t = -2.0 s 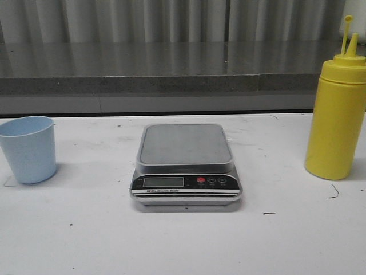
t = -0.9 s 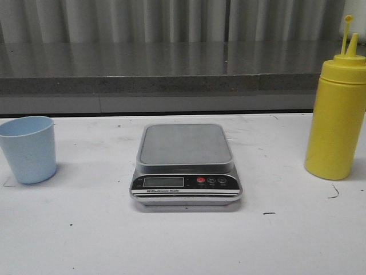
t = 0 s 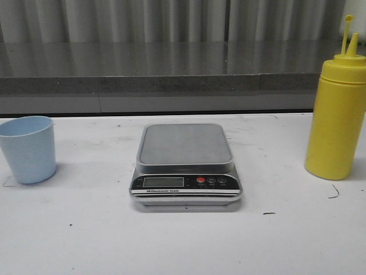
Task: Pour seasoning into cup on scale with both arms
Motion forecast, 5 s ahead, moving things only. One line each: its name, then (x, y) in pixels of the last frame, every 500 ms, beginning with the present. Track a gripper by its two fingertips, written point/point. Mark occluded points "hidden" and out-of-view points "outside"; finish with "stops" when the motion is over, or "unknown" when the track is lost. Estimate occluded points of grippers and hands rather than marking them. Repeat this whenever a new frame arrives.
light blue cup: (29, 149) (29, 149) (29, 149) (29, 149) (29, 149) (29, 149) (29, 149) (29, 149) (29, 144) (32, 131) (34, 119)
left gripper: outside outside outside outside outside outside (4, 82)/(58, 85) (17, 120)/(77, 123) (32, 139)/(79, 142) (40, 127)/(72, 130) (48, 114)/(65, 118)

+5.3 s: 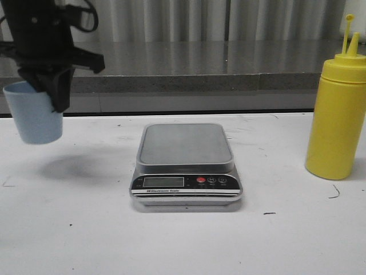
light blue cup: (35, 112) (84, 112) (134, 112) (174, 111) (177, 113) (180, 115) stops
left gripper: (53, 107)/(61, 111) (102, 109)/(110, 112) (151, 110)/(159, 113) (190, 110)/(198, 113) (193, 113)/(200, 116) (193, 117)/(204, 120) (184, 124)/(213, 127) (182, 112)/(224, 117) (185, 101)/(227, 108) (172, 78)/(215, 84) (141, 51)/(181, 56)

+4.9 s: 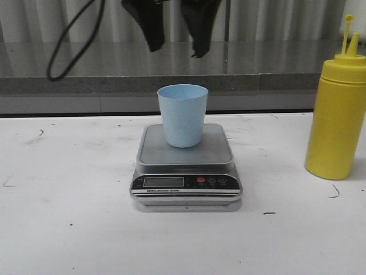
left gripper: (156, 50)/(200, 56) (80, 54)/(103, 55) outside outside outside outside outside outside outside outside outside
right gripper: outside outside outside outside outside outside outside (355, 60)/(365, 54) (329, 114)/(365, 101) (323, 132)/(364, 114) (315, 145)/(359, 123)

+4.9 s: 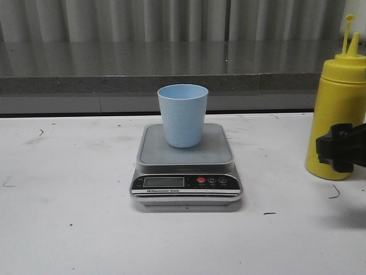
yellow squeeze bottle: (337, 113) (337, 113) (334, 110) (316, 91) (297, 73) (290, 57) (297, 50) (281, 51) (270, 46) (270, 40) (269, 34)
right gripper: (317, 147)/(363, 124) (306, 138)/(344, 118) (294, 129)/(326, 110) (285, 117)/(313, 100) (275, 106)/(299, 89) (283, 94)/(298, 78) (304, 85)/(309, 70) (300, 86)/(298, 71) (298, 83)/(292, 68) (303, 76)/(294, 62) (308, 69)/(296, 55)

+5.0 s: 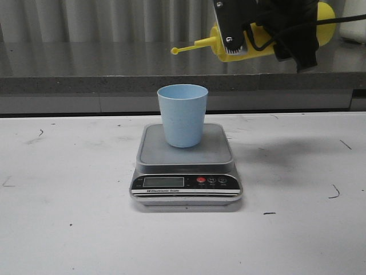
yellow squeeze bottle: (269, 34) (265, 42) (266, 40) (271, 13) (323, 22) (336, 57) (333, 75) (328, 84) (329, 83) (330, 82) (325, 79)
right gripper: (308, 69)/(296, 55) (305, 76)/(293, 61) (299, 77)/(290, 62) (259, 55)/(275, 38) (288, 44)/(326, 34) (301, 73)/(340, 64) (301, 92)/(337, 82) (299, 103)/(333, 91) (299, 102)/(334, 90) (300, 101)/(335, 90) (295, 99)/(329, 88)

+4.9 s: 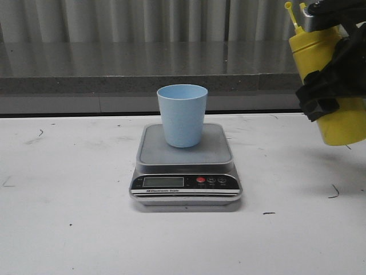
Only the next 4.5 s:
yellow squeeze bottle: (330, 81) (314, 76) (327, 89) (322, 109) (321, 117) (323, 118) stops
right gripper: (299, 99)/(335, 88) (283, 101)/(316, 89) (290, 111)/(323, 97) (287, 129)/(318, 112) (288, 140)/(323, 120) (292, 146)/(333, 125) (297, 152)/(343, 130) (325, 160)/(365, 142) outside outside

